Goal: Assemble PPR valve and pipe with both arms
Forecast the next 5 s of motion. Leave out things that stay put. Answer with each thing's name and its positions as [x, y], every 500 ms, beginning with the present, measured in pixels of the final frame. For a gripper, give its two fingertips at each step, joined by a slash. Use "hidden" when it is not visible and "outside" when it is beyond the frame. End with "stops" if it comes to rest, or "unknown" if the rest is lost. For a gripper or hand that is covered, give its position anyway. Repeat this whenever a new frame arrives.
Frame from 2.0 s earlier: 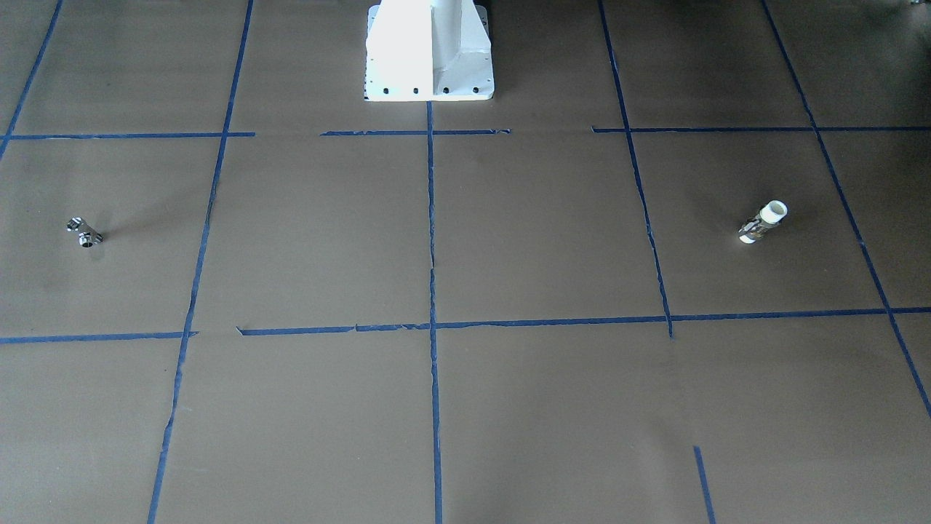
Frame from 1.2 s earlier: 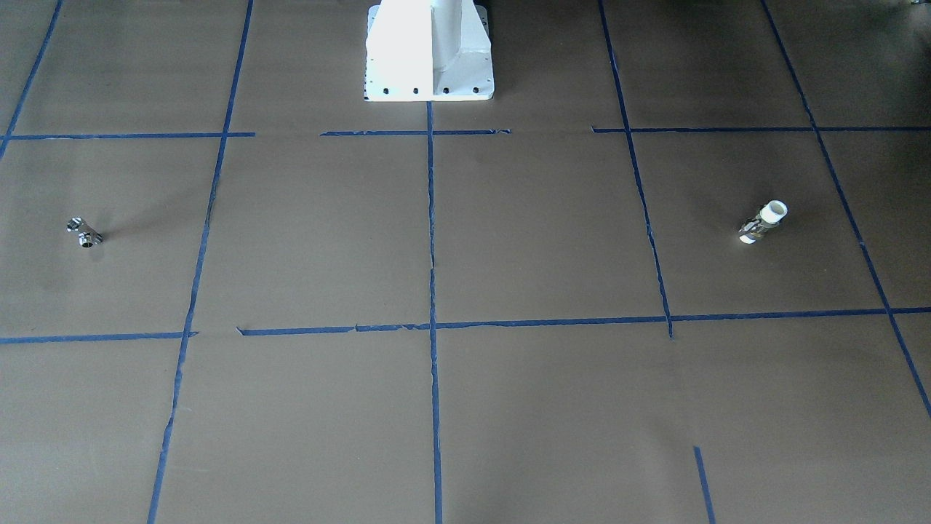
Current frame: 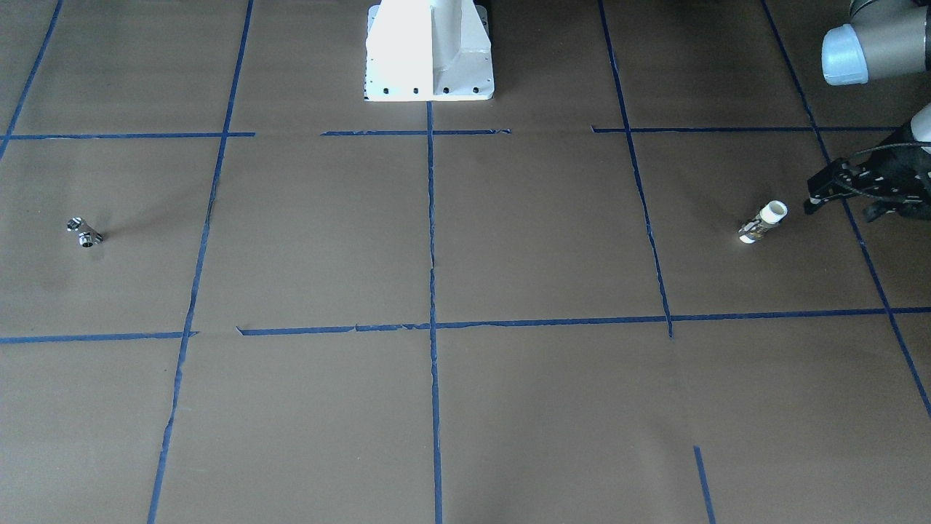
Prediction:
white PPR valve with metal body: [762, 221] [762, 221] [762, 221] [762, 220] [760, 218] [759, 216] [711, 218] [608, 199] [525, 193] [461, 201] [411, 208]
robot's left gripper: [867, 217]/[811, 210] [819, 213]/[768, 207] [803, 211]/[753, 205] [802, 212]/[752, 206] [782, 214]/[763, 212] [778, 207]/[758, 205] [732, 205]/[712, 207] [634, 191]/[614, 193] [524, 169]/[504, 172] [442, 182]/[421, 187] [422, 194]/[402, 200]

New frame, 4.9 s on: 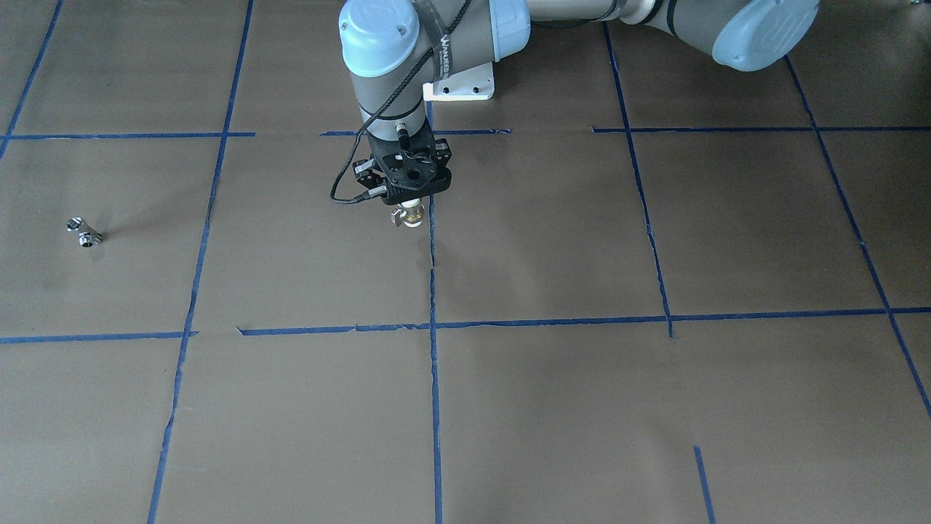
white PPR valve with metal body: [410, 207] [415, 213] [420, 220] [427, 225] [435, 230] stops
robot's left gripper: [420, 192]/[400, 198] [426, 201]/[407, 205] [431, 207]/[412, 212] [442, 216]/[423, 221] [445, 219]/[426, 223] [445, 219]/[426, 224] [448, 219]/[425, 225] [456, 216]/[419, 224] [491, 225]/[438, 231] [623, 257]/[566, 252] [824, 273]/[761, 259]

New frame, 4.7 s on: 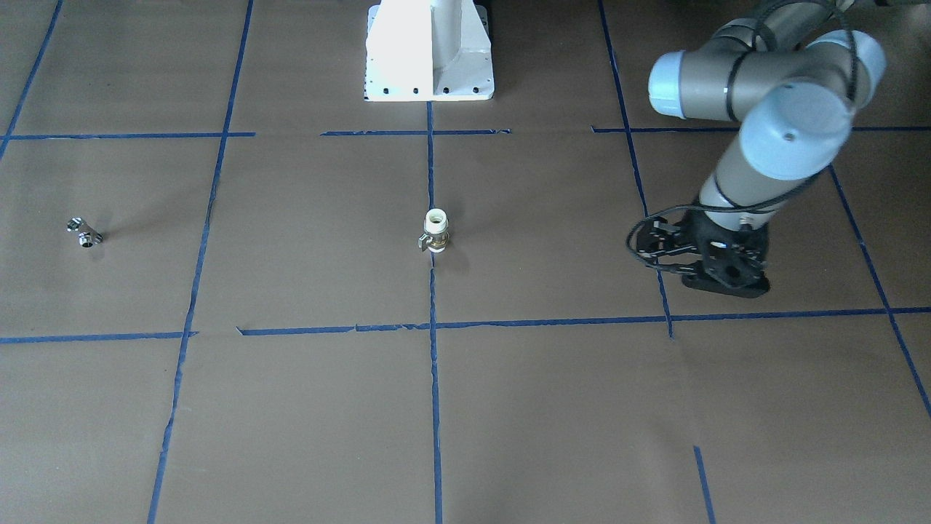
small chrome pipe fitting: [84, 231] [84, 231] [84, 231] [84, 231] [84, 231] [84, 231] [84, 231] [95, 232] [137, 232] [179, 232] [233, 230]
robot's left gripper: [712, 272]/[652, 261] [905, 251]/[842, 239] outside outside outside outside outside outside outside stops
robot's right gripper: outside outside outside [49, 232]/outside [93, 233]/[35, 240] [100, 240]/[46, 248] [108, 233]/[55, 243] [107, 234]/[68, 241] [96, 236]/[79, 239] [139, 238]/[121, 241] [258, 235]/[239, 235]

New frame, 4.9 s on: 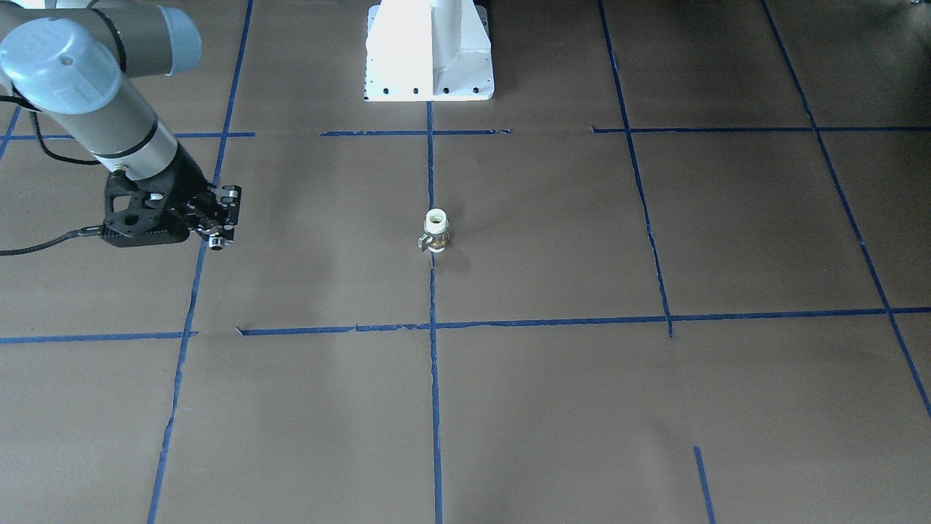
small chrome pipe fitting: [212, 233] [314, 218] [416, 203] [435, 210] stops
robot's right gripper: [231, 239]/[213, 240] [356, 218]/[338, 218] [430, 210]/[412, 211] [447, 217]/[430, 220] [450, 221]/[433, 224] [448, 221]/[430, 224] [447, 220]/[430, 223] [448, 217]/[430, 220] [444, 216]/[427, 219] [445, 214]/[428, 217] [458, 208]/[423, 214]

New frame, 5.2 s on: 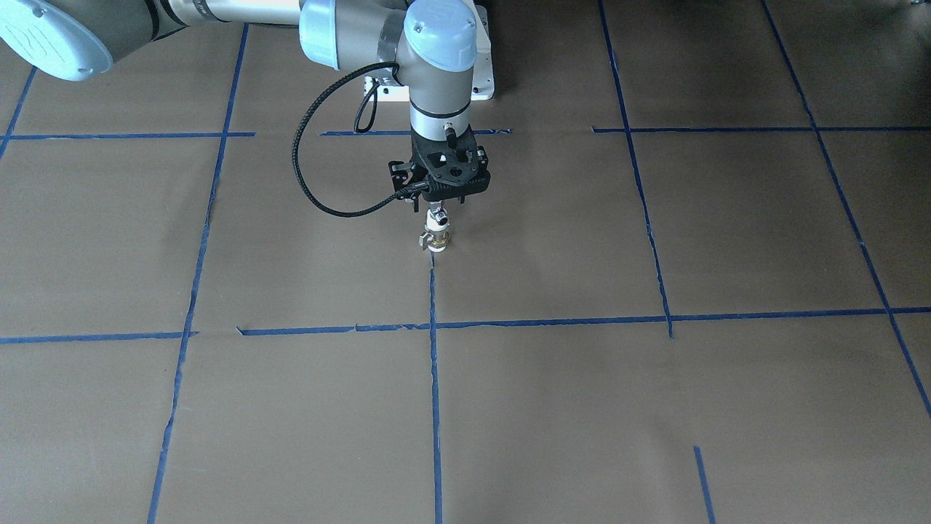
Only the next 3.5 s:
robot's right gripper: [463, 206]/[420, 214] [465, 204]/[421, 213] [430, 234]/[370, 246] [251, 298]/[180, 319] outside outside outside outside

